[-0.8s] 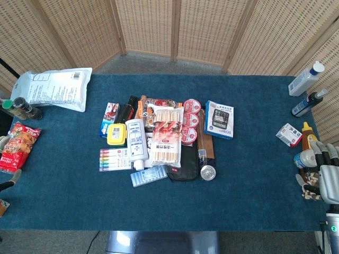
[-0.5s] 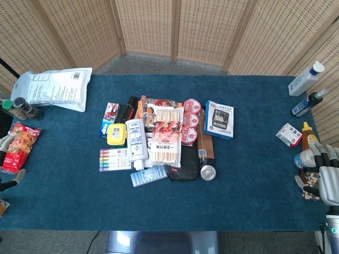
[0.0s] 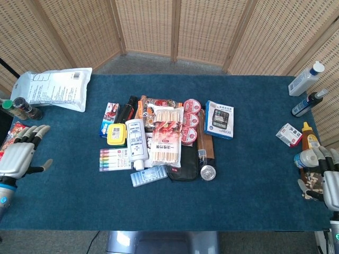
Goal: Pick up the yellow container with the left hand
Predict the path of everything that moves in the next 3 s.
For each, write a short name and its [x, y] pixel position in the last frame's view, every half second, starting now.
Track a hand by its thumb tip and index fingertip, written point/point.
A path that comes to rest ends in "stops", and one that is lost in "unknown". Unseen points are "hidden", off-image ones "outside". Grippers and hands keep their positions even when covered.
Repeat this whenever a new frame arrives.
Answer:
yellow container: [117, 135] [117, 135] [117, 135] [117, 135] [113, 132] [105, 126] [87, 111]
left robot hand: [51, 160]/[49, 126] [92, 152]/[90, 119] [112, 149]/[111, 119] [118, 148]/[120, 117] [114, 145]/[117, 115] [106, 139]/[107, 110] [90, 127]/[88, 93]
right robot hand: [299, 180]/[314, 148] [306, 184]/[323, 151] [313, 185]/[333, 152] [317, 186]/[338, 154] [317, 185]/[338, 153] [315, 184]/[336, 153] [306, 183]/[325, 152]

